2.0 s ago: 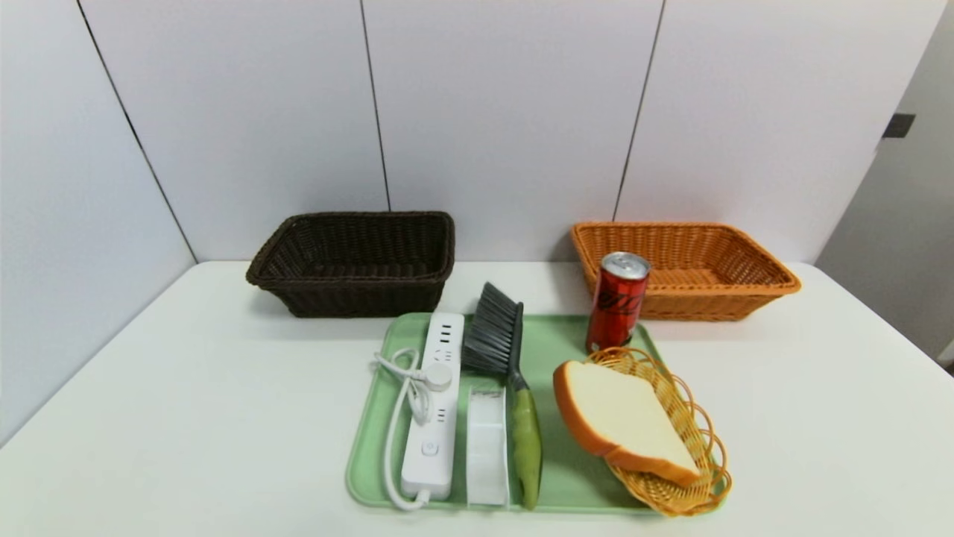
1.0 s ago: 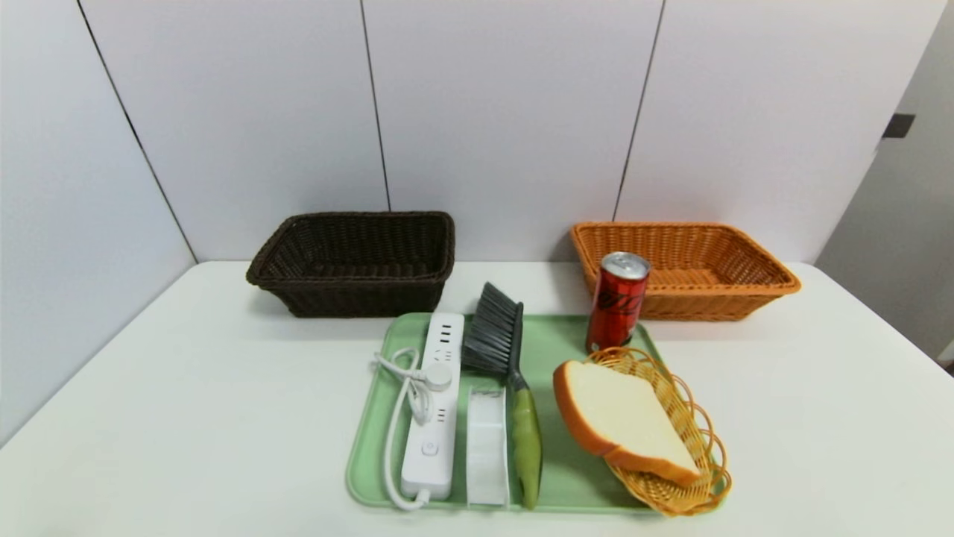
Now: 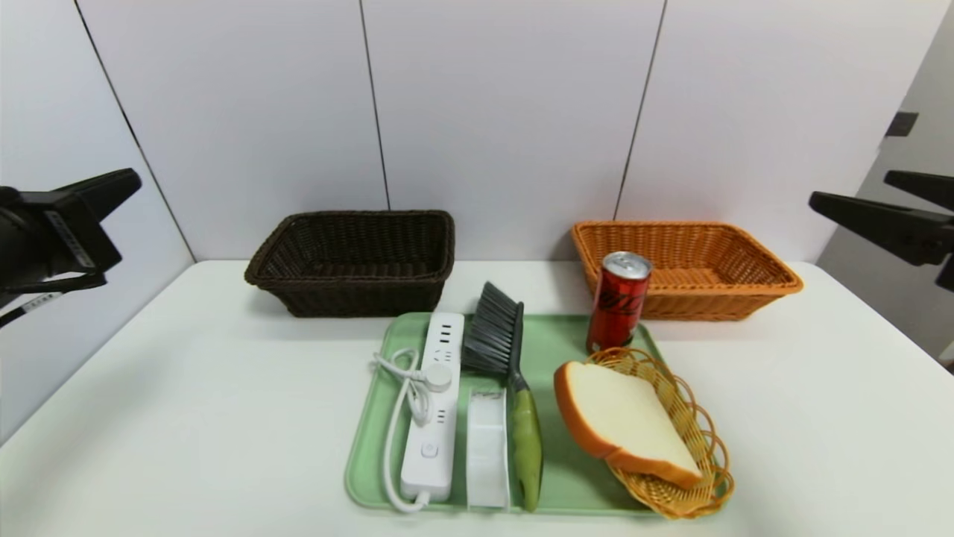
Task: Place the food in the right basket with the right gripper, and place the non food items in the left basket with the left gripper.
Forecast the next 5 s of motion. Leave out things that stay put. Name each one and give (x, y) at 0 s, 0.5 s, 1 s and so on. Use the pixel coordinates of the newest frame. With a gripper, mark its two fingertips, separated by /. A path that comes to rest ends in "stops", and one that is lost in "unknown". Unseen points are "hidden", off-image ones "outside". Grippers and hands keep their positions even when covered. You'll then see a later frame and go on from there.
red soda can: (617, 303) (617, 303) (617, 303) (617, 303) (617, 303) (616, 305) (616, 306) (636, 277) (699, 161) (742, 141) (742, 197)
robot's left gripper: (133, 182)/(135, 182) (192, 210)/(194, 210) (201, 223)/(203, 223) (198, 226)/(200, 226) (191, 230)/(193, 230) (181, 227)/(183, 227) (175, 231)/(177, 231) (174, 235)/(176, 235) (174, 234)/(176, 234) (185, 233)/(187, 233) (195, 238)/(197, 238)
robot's right gripper: (816, 203)/(891, 181) (683, 242)/(748, 211) (645, 313)/(694, 282) (616, 317)/(663, 286) (591, 313)/(636, 284) (586, 310)/(622, 287) (596, 307)/(620, 292) (613, 276)/(639, 260) (679, 149)/(709, 140) (722, 131)/(753, 127) (729, 191)/(759, 187)

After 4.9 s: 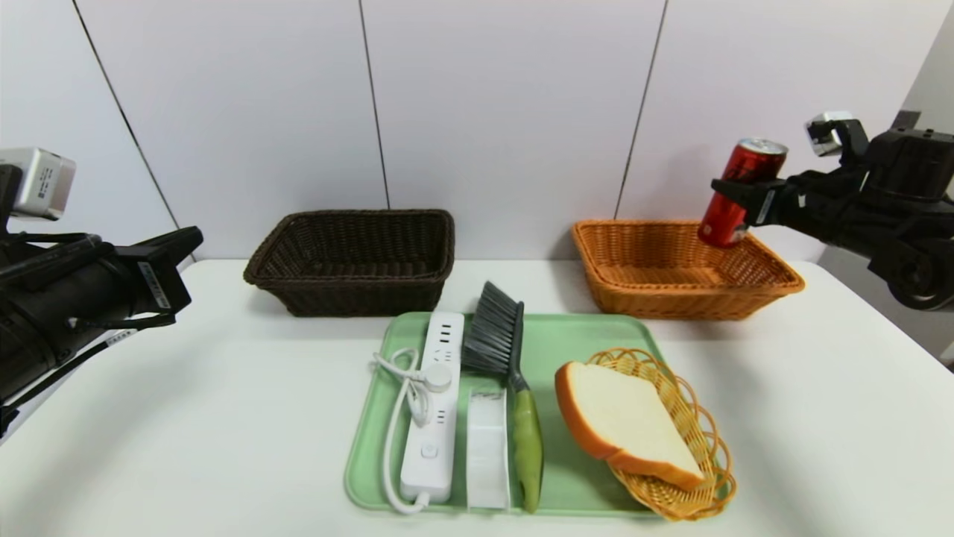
red soda can: (742, 192) (744, 226) (735, 239) (730, 243) stops
robot's left gripper: (194, 238)/(196, 238) (200, 241)/(201, 241) (201, 235)/(203, 235) (202, 237)/(204, 237) (200, 236)/(202, 236) (199, 236)/(201, 236) (200, 236)/(202, 236) (201, 240)/(202, 240) (200, 253)/(202, 253) (201, 255)/(202, 255) (203, 263)/(205, 263)
robot's right gripper: (727, 185)/(756, 181) (728, 217)/(757, 214) (718, 231)/(745, 227) (711, 233)/(745, 227) (710, 229)/(757, 220) (736, 236)/(793, 227) (782, 241)/(850, 226) (790, 337)/(836, 274) (811, 495)/(827, 363) (724, 504)/(748, 373) (678, 531)/(698, 394)

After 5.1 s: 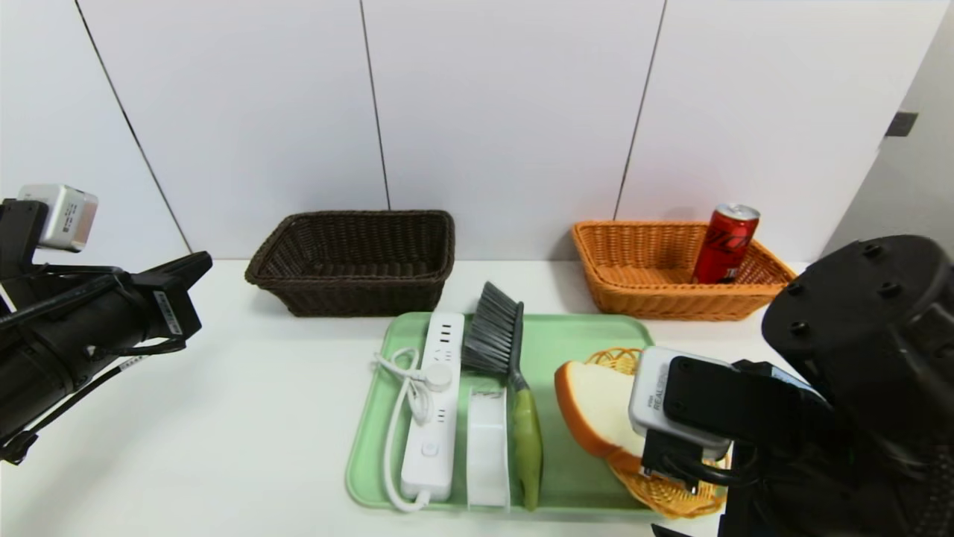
slice of bread: (625, 422) (625, 422) (625, 422) (625, 422) (625, 422) (625, 422) (622, 419) (626, 416) (632, 400) (634, 374) (652, 326)
small yellow wicker basket: (656, 433) (656, 433) (656, 433) (656, 433) (656, 433) (656, 433) (653, 430) (656, 428) (657, 417) (658, 400) (674, 361)
robot's left gripper: (203, 263)/(205, 263) (206, 265)/(208, 265) (209, 272)/(211, 272) (209, 272)/(211, 272) (207, 271)/(209, 271) (207, 276)/(209, 276) (207, 276)/(208, 276) (207, 276)/(209, 277) (207, 276)/(209, 276) (212, 278)/(214, 278) (215, 281)/(216, 281)
robot's right gripper: (667, 533)/(687, 398) (645, 528)/(668, 407) (622, 497)/(650, 393) (620, 485)/(649, 390) (611, 483)/(640, 390) (609, 487)/(637, 394) (603, 483)/(633, 391) (611, 463)/(629, 408) (624, 449)/(632, 425) (628, 422)/(636, 402) (656, 379)/(666, 359)

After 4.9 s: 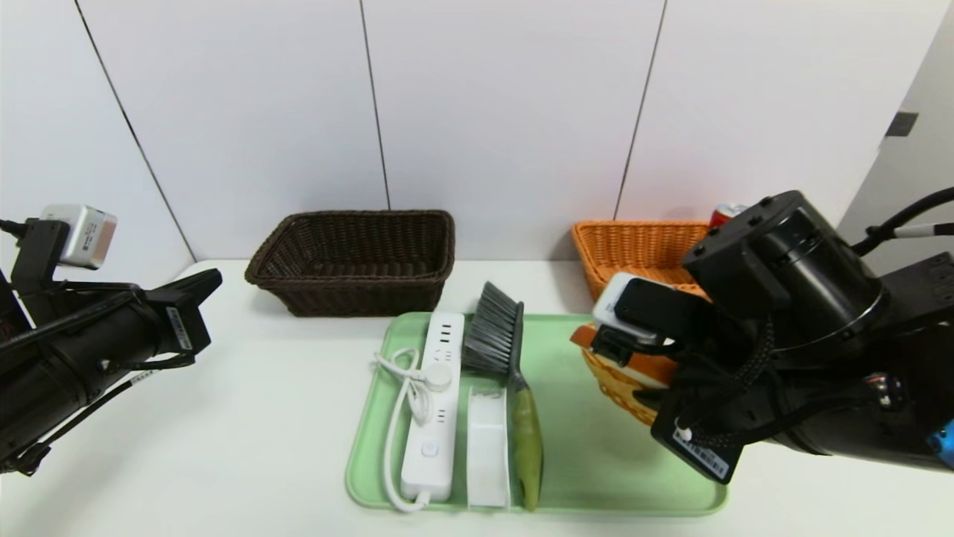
slice of bread: (645, 349) (669, 264) (676, 186) (658, 175) (651, 203) (643, 231) (640, 244) (637, 250) stops
small yellow wicker basket: (668, 382) (691, 306) (698, 241) (679, 225) (669, 241) (660, 257) (656, 263) stops
robot's right gripper: (647, 394)/(657, 374) (665, 300)/(679, 282) (672, 225)/(688, 211) (654, 209)/(667, 198) (645, 234)/(657, 225) (635, 248)/(646, 240) (636, 257)/(646, 249) (625, 258)/(658, 234) (627, 263)/(670, 231) (631, 261)/(680, 226) (640, 262)/(692, 224)

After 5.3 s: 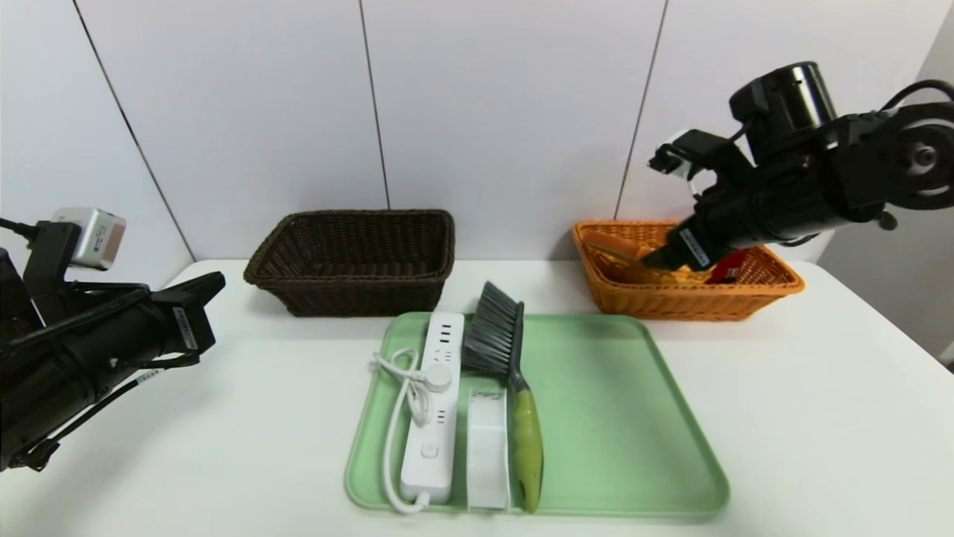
robot's left gripper: (218, 282)/(219, 283) (214, 270)/(216, 270) (208, 247)/(210, 247) (249, 247)/(251, 247) (299, 241)/(301, 241) (317, 227)/(320, 228) (374, 265)/(376, 265) (407, 289)/(410, 289) (438, 309)/(440, 310) (452, 350)/(455, 350) (453, 364)/(455, 365)
robot's right gripper: (652, 260)/(707, 218) (697, 205)/(781, 169) (779, 257)/(878, 239) (793, 306)/(891, 291) (787, 325)/(883, 307) (782, 341)/(877, 320) (780, 357)/(873, 332) (780, 371)/(872, 345) (780, 384)/(871, 356) (780, 391)/(871, 362) (780, 403)/(870, 372)

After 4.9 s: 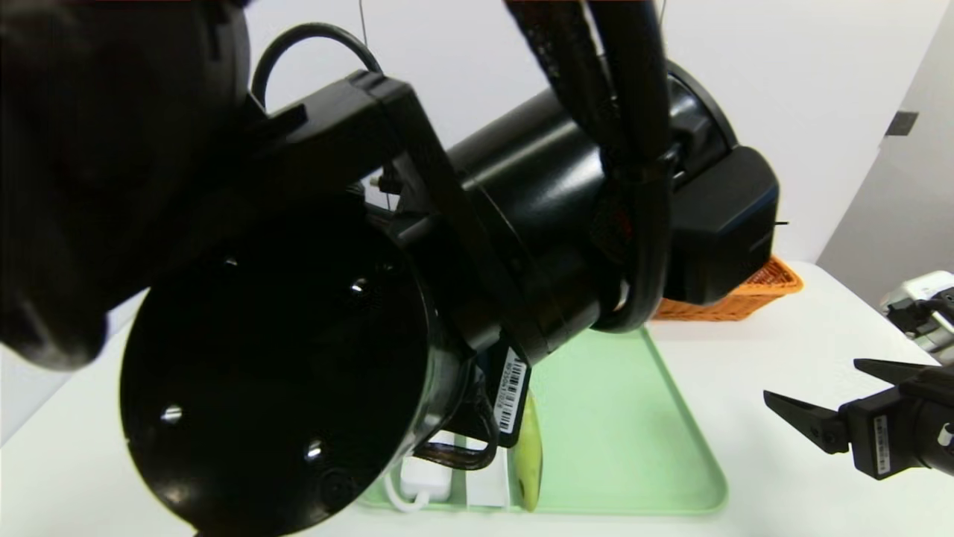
robot's left gripper: (445, 360)/(447, 361) (482, 375)/(484, 376) (471, 385)/(474, 385) (446, 376)/(451, 376) (415, 371)/(491, 382) (428, 411)/(531, 424) (442, 429)/(548, 443) (434, 420)/(534, 428) (436, 420)/(535, 427) (463, 420)/(518, 423) (475, 423)/(501, 425)
robot's right gripper: (780, 401)/(870, 370) (782, 414)/(871, 383) (785, 439)/(871, 402) (786, 447)/(871, 407) (789, 456)/(874, 416) (790, 459)/(874, 419) stops

